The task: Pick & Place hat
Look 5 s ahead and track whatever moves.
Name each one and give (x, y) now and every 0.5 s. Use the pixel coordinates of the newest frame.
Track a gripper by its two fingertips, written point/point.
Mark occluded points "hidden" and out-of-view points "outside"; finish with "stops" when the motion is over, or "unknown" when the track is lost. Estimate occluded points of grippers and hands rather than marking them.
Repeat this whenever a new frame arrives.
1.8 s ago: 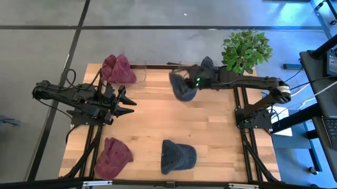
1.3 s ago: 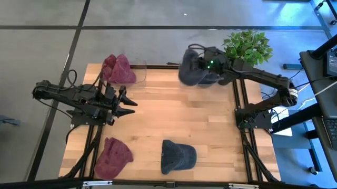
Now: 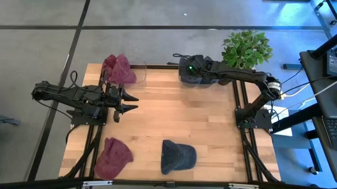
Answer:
dark blue cap: (193, 71) (197, 70) (199, 70) stops
robot's left gripper: (139, 100)/(138, 106) (137, 103)/(136, 109) (134, 103)/(132, 109) (133, 104)/(132, 110) (134, 102)/(133, 108) (135, 98)/(135, 104) (137, 97)/(138, 102) (138, 97)/(138, 102) (139, 108)/(138, 113) (140, 122)/(139, 126) (126, 135)/(126, 140)
robot's right gripper: (188, 68)/(190, 68) (201, 65)/(202, 65) (200, 57)/(202, 58) (197, 60)/(198, 61) (204, 64)/(205, 65) (205, 63)/(207, 63) (204, 64)/(208, 63) (198, 59)/(207, 56) (172, 77)/(181, 73) (157, 132)/(158, 122) (162, 130)/(162, 121)

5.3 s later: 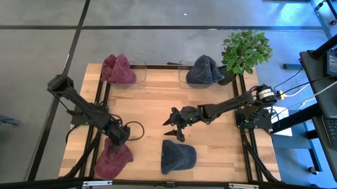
maroon cap: (113, 159) (113, 158) (114, 157) (118, 154) (137, 139) (140, 110) (131, 83) (130, 73) (130, 67) (128, 65) (126, 68)
robot's left gripper: (120, 139)/(120, 144) (120, 140)/(119, 145) (121, 140)/(120, 145) (120, 142)/(120, 143) (132, 136)/(132, 137) (138, 108)/(138, 108) (129, 79)/(129, 79) (132, 66)/(132, 66) (136, 55)/(136, 55) (128, 57)/(129, 57) (130, 62)/(130, 62)
robot's right gripper: (164, 134)/(163, 125) (165, 133)/(164, 125) (165, 132)/(164, 124) (165, 132)/(164, 124) (166, 133)/(164, 125) (169, 130)/(167, 121) (170, 129)/(168, 119) (169, 124)/(167, 115) stops

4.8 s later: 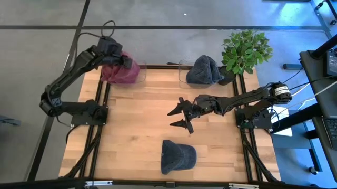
robot's left gripper: (128, 59)/(129, 59) (127, 65)/(127, 65) (120, 64)/(121, 65) (119, 66)/(121, 67) (115, 64)/(120, 67) (125, 64)/(129, 67) (146, 103)/(144, 108) (140, 127)/(136, 133) (129, 144)/(123, 149) (130, 144)/(123, 149) (133, 140)/(127, 146)
robot's right gripper: (169, 124)/(167, 115) (169, 124)/(167, 115) (170, 125)/(168, 115) (170, 125)/(168, 115) (170, 125)/(169, 116) (172, 128)/(171, 120) (175, 137)/(172, 128) (168, 146)/(164, 135) (164, 159)/(159, 150) (166, 156)/(162, 148) (166, 154)/(165, 152)

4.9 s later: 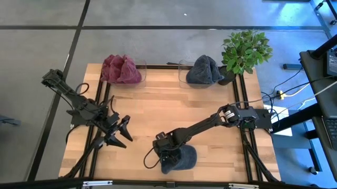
dark blue cap: (178, 157) (179, 155) (174, 127) (175, 103) (185, 80) (184, 76) (189, 68) (191, 67) (191, 69) (190, 67) (191, 66)
robot's left gripper: (132, 141)/(126, 147) (133, 140)/(128, 146) (134, 139)/(129, 145) (142, 119)/(141, 125) (158, 103)/(160, 108) (173, 87)/(175, 92) (185, 72)/(187, 76) (183, 66)/(186, 70) (178, 63)/(181, 67) (176, 54)/(179, 58) (177, 55)/(180, 59)
robot's right gripper: (166, 154)/(164, 151) (165, 149)/(165, 149) (169, 125)/(169, 125) (177, 91)/(177, 91) (189, 68)/(190, 68) (189, 64)/(189, 64) (187, 67)/(188, 67) (182, 68)/(183, 68) (184, 64)/(184, 63) (179, 59)/(179, 59) (180, 67)/(181, 67)

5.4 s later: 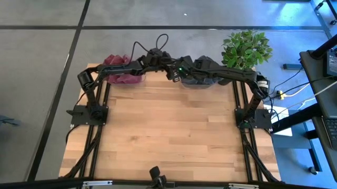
robot's left gripper: (175, 62)/(178, 67) (167, 63)/(169, 68) (160, 71)/(163, 76) (162, 82)/(163, 87) (163, 89)/(164, 94) (163, 91)/(164, 96) (161, 92)/(161, 97) (149, 86)/(150, 91) (136, 86)/(136, 91) (124, 90)/(124, 95) (131, 95)/(131, 99)
robot's right gripper: (181, 72)/(182, 71) (186, 71)/(186, 71) (183, 69)/(185, 68) (189, 73)/(193, 66) (195, 81)/(198, 76) (192, 83)/(192, 83) (196, 80)/(196, 80) (193, 79)/(198, 78) (188, 85)/(195, 80) (199, 119)/(203, 111) (204, 128)/(202, 121)

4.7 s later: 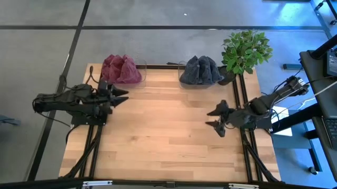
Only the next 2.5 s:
robot's left gripper: (128, 92)/(128, 97) (129, 92)/(129, 97) (131, 94)/(131, 99) (133, 97)/(134, 102) stops
robot's right gripper: (205, 121)/(208, 114) (206, 124)/(204, 117) (213, 120)/(209, 113) (216, 119)/(212, 111) (216, 120)/(213, 113) (213, 120)/(211, 113)

